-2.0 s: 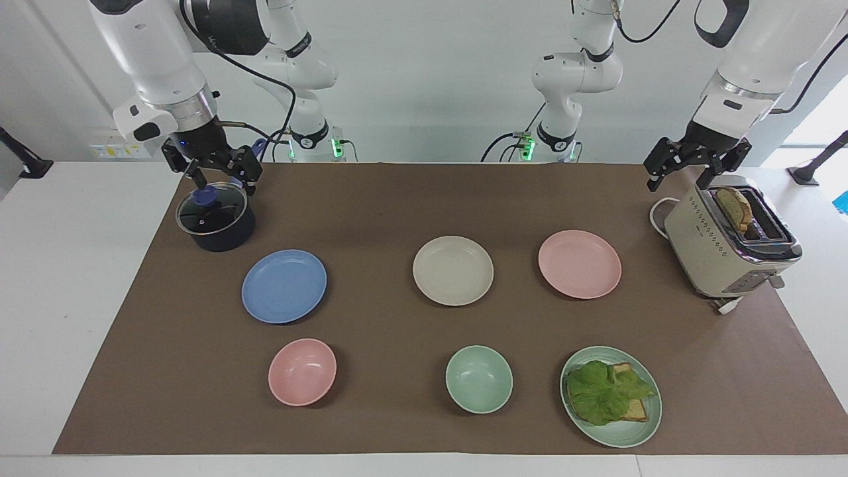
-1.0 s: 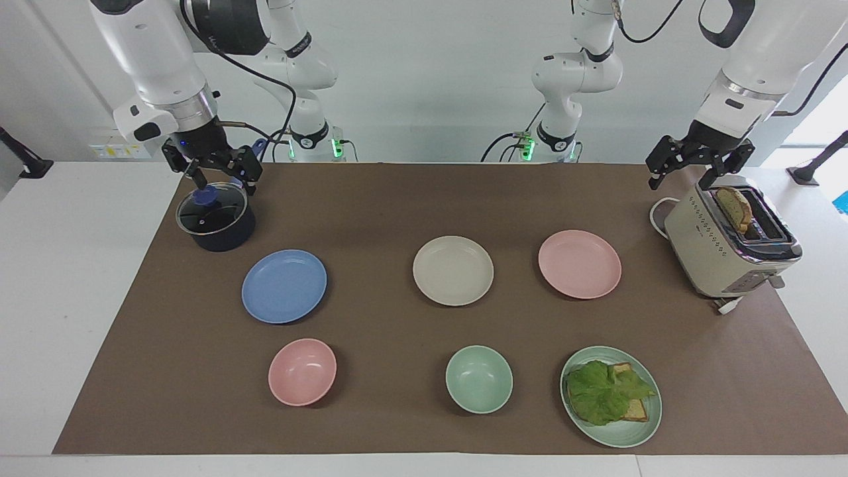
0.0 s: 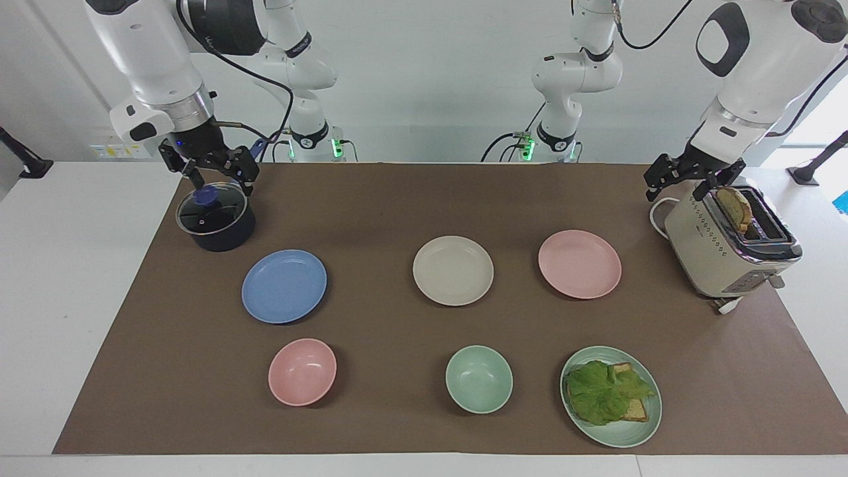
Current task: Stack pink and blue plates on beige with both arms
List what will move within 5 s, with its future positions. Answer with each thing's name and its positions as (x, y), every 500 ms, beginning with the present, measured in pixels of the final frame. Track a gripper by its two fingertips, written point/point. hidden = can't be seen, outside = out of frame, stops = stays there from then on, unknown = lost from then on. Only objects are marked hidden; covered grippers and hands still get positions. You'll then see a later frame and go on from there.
pink plate: (579, 264) (579, 264) (579, 264) (579, 264) (579, 264) (578, 265) (569, 264) (533, 257) (477, 252) (454, 254) (452, 261)
robot's left gripper: (653, 196)/(697, 195) (641, 224)/(682, 223) (625, 254)/(662, 253) (610, 265)/(645, 264) (605, 264)/(628, 263) (615, 263)/(616, 263) (615, 259)/(617, 259) (569, 255)/(571, 255) (516, 252)/(518, 252) (491, 255)/(493, 255) (490, 261)/(492, 261)

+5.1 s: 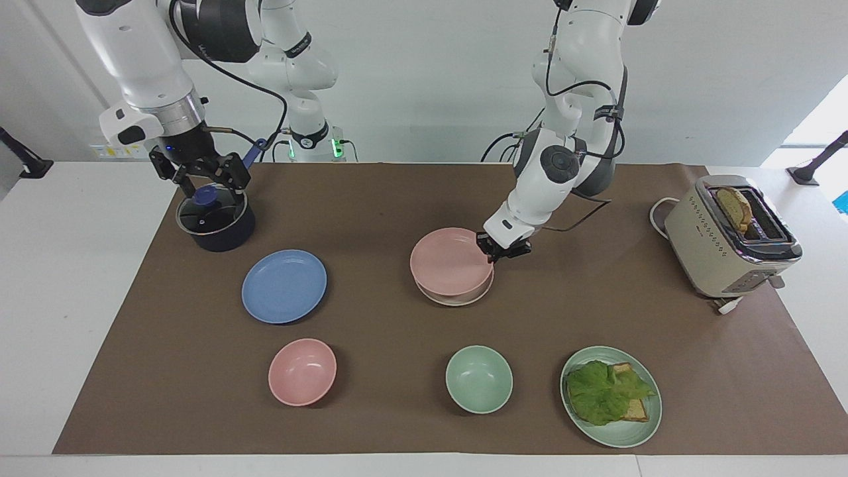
blue plate: (284, 286) (284, 286) (284, 286) (284, 286) (284, 286) (284, 286) (284, 286) (290, 291) (296, 284) (314, 269) (354, 260)
robot's left gripper: (490, 261)/(491, 262) (483, 260)/(500, 263) (495, 264)/(530, 269) (574, 266)/(612, 271) (639, 243)/(681, 249) (664, 223)/(709, 226) (669, 201)/(715, 203) stops
robot's right gripper: (193, 194)/(239, 200) (197, 206)/(242, 211) (204, 227)/(248, 229) (207, 266)/(249, 266) (211, 280)/(250, 279) (221, 287)/(254, 286) (236, 291)/(258, 290) (250, 292)/(251, 292) (255, 283)/(256, 283) (269, 271)/(271, 271) (312, 262)/(314, 262)

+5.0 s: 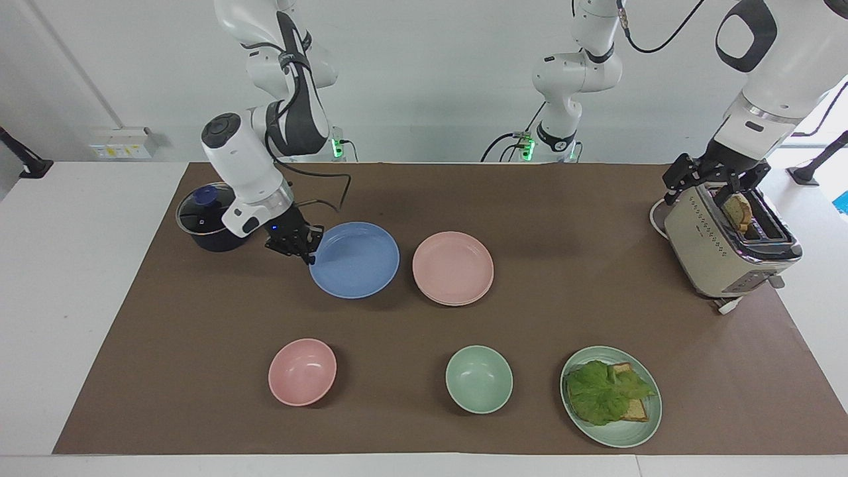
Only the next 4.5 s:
blue plate: (354, 260) (419, 255) (443, 257) (450, 262) stops
robot's right gripper: (312, 262)/(314, 262) (375, 255)/(376, 255) (403, 259)/(405, 259) (410, 261)/(412, 261) (410, 264)/(414, 264) (389, 271)/(420, 269) (313, 248)/(349, 250) (231, 199)/(269, 206) (200, 171)/(242, 181) (197, 178)/(242, 186)

